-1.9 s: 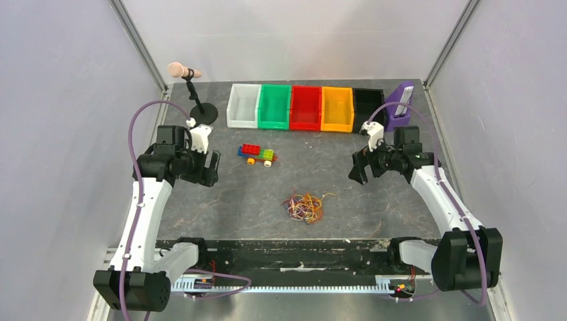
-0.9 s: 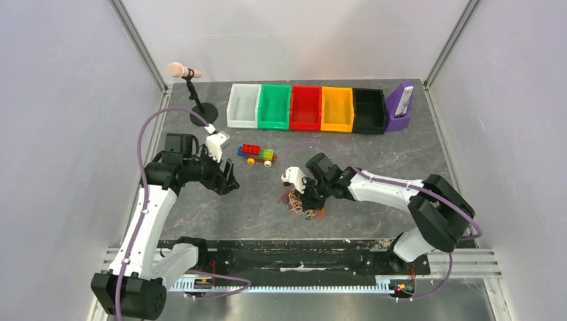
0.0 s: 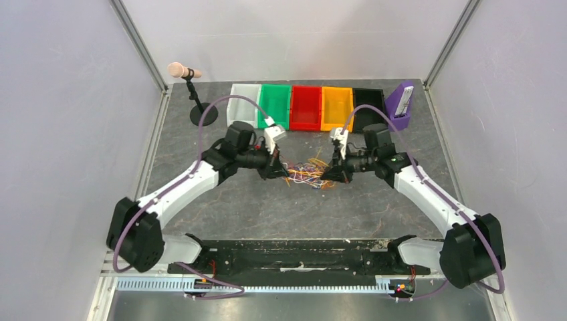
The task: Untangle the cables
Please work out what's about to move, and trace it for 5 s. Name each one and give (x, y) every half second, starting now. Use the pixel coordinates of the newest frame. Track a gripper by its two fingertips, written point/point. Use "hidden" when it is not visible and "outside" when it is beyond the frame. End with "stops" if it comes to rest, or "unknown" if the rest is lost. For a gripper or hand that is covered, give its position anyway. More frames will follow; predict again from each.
tangle of multicoloured cables: (307, 174) (310, 184) (307, 192) (304, 199) (304, 197) (310, 179) (316, 171) (347, 179) (349, 182) (351, 181) (335, 171)
thin red-orange cable: (307, 175) (307, 185) (305, 192) (302, 198) (302, 195) (308, 176) (312, 171) (347, 176) (350, 180) (352, 178) (327, 169)
thin white cable: (306, 176) (312, 184) (308, 193) (304, 201) (304, 200) (313, 184) (321, 178) (354, 180) (355, 184) (356, 180) (350, 173)
robot's left gripper: (288, 173)/(288, 173) (269, 185)/(269, 185) (269, 195)/(269, 195) (262, 177)/(272, 188) (289, 194)/(295, 202) (309, 173)/(309, 173) (310, 171)/(310, 171) (277, 170)/(277, 170) (323, 171)/(334, 178) (341, 177)/(341, 177) (297, 155)/(297, 155)
robot's right gripper: (321, 176)/(321, 175) (352, 182)/(352, 181) (360, 185)/(362, 182) (333, 178)/(342, 164) (322, 194)/(332, 183) (321, 192)/(334, 191) (322, 173)/(322, 173) (363, 182)/(363, 182) (357, 189)/(357, 189) (362, 185)/(362, 185) (386, 184)/(386, 184)

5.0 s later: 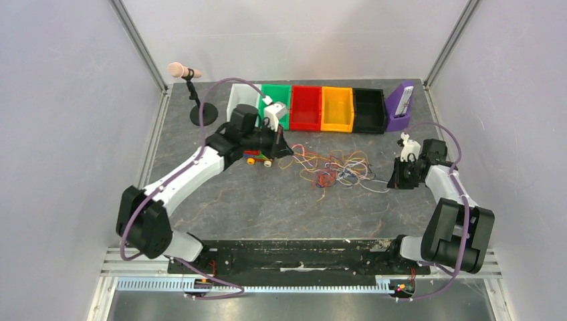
tangle of multicoloured cables: (333, 170) (328, 163) (323, 167) (319, 191) (318, 194) (316, 197) (315, 198) (315, 197) (312, 187) (308, 153) (295, 159)
thin red-orange cable: (325, 168) (317, 158) (311, 163) (308, 192) (304, 193) (301, 196) (301, 197) (300, 195) (291, 177) (264, 118) (237, 101)
thin white cable: (350, 172) (349, 169) (346, 174) (339, 191) (337, 192) (335, 193) (334, 193) (333, 193) (329, 186) (330, 162) (319, 165)
robot's left gripper: (293, 153)/(293, 153) (274, 130)/(274, 130) (280, 142)/(280, 142) (293, 181)/(293, 181) (304, 158)/(311, 165) (259, 181)/(267, 181) (276, 186)/(280, 187) (282, 184)/(282, 184) (262, 149)/(262, 149) (221, 73)/(221, 73) (172, 32)/(172, 32)
robot's right gripper: (388, 185)/(388, 185) (397, 193)/(398, 193) (388, 192)/(388, 192) (365, 188)/(378, 181) (348, 172)/(360, 162) (332, 180)/(345, 170) (333, 185)/(346, 175) (335, 188)/(347, 179) (346, 186)/(356, 179) (350, 183)/(360, 174) (355, 182)/(364, 174)

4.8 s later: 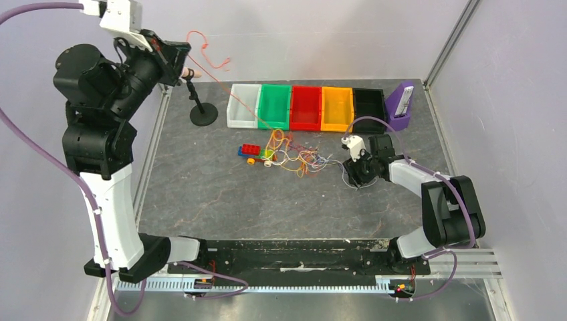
tangle of multicoloured cables: (297, 158) (292, 161) (295, 177) (295, 181) (293, 175) (307, 187) stops
thin red-orange cable: (237, 98) (239, 106) (252, 125) (256, 129) (226, 89) (177, 61) (219, 72) (225, 72) (232, 79) (239, 96) (242, 105)
thin white cable: (320, 163) (318, 168) (317, 180) (315, 183) (309, 183) (320, 192) stops
robot's left gripper: (188, 43)/(188, 43) (164, 27)/(164, 27) (239, 78)/(239, 78) (241, 74)/(241, 74) (186, 23)/(186, 23) outside (182, 22)/(182, 22) (215, 28)/(215, 28) (218, 29)/(218, 29) (239, 80)/(239, 80) (243, 93)/(243, 93)
robot's right gripper: (352, 183)/(361, 175) (359, 180)/(368, 173) (325, 163)/(337, 144) (261, 168)/(268, 142) (279, 166)/(281, 161) (307, 198)/(311, 187) (306, 184)/(314, 164) (320, 177)/(331, 160) (324, 178)/(336, 161) (327, 181)/(339, 165) (329, 183)/(341, 168)

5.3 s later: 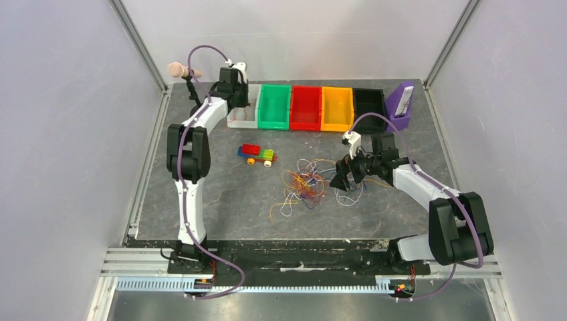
robot's left gripper: (247, 101)/(247, 101) (235, 92)/(249, 93) (215, 106)/(225, 113) (221, 116)/(226, 126) (221, 119)/(224, 128) (221, 120)/(223, 127) (224, 131)/(224, 131) (226, 118)/(227, 128) (226, 124)/(227, 130) (227, 128)/(227, 128) (233, 110)/(233, 110)
robot's right gripper: (330, 184)/(342, 170) (330, 185)/(341, 171) (330, 186)/(341, 171) (330, 187)/(341, 173) (330, 190)/(340, 176) (329, 194)/(339, 181) (329, 195)/(339, 183) stops

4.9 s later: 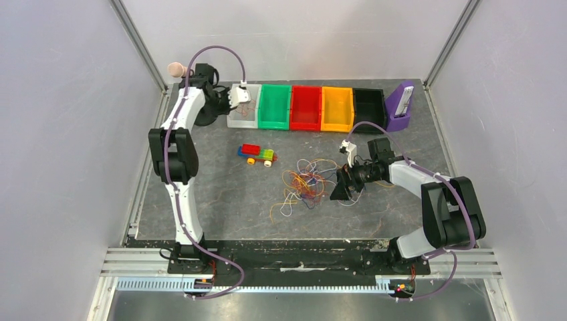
thin white cable: (319, 188) (319, 188) (319, 188) (319, 188) (319, 188) (319, 187) (319, 187) (314, 172) (317, 162) (311, 164) (306, 168)
robot's left gripper: (230, 114)/(230, 114) (247, 114)/(247, 114) (239, 99)/(248, 110) (254, 123)/(264, 137) (292, 164)/(296, 175) (299, 164)/(305, 176) (297, 177)/(300, 182) (273, 190)/(273, 190) (251, 192)/(251, 192) (266, 126)/(274, 141) (315, 126)/(320, 145)
robot's right gripper: (330, 197)/(339, 186) (330, 198)/(339, 187) (330, 197)/(339, 186) (331, 187)/(341, 174) (344, 177)/(352, 170) (329, 185)/(334, 178) (330, 187)/(330, 186) (336, 145)/(337, 145) (354, 109)/(355, 109) (341, 122)/(341, 122) (322, 136)/(322, 136)

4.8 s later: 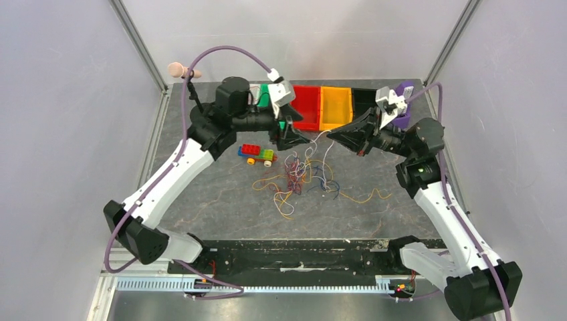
tangle of multicoloured cables: (300, 180) (300, 180) (297, 180) (296, 179) (295, 179) (292, 179) (288, 178) (289, 181) (285, 182) stops
thin white cable: (307, 167) (304, 169) (304, 157) (303, 152) (304, 141) (291, 125) (290, 110) (282, 107) (275, 104) (273, 104) (278, 95)
robot's left gripper: (304, 120)/(310, 139) (318, 140)/(318, 140) (313, 113)/(313, 113) (315, 95)/(315, 95) (318, 71)/(318, 71) (297, 23)/(297, 23) (287, 3)/(287, 3) outside outside outside outside
robot's right gripper: (327, 132)/(327, 132) (319, 141)/(322, 131) (309, 160)/(320, 137) (296, 140)/(297, 137) (299, 150)/(302, 144) (295, 172)/(304, 158) (294, 165)/(294, 164) (307, 185)/(307, 183) (298, 169)/(306, 147) (279, 157)/(286, 132) (275, 166)/(279, 160)

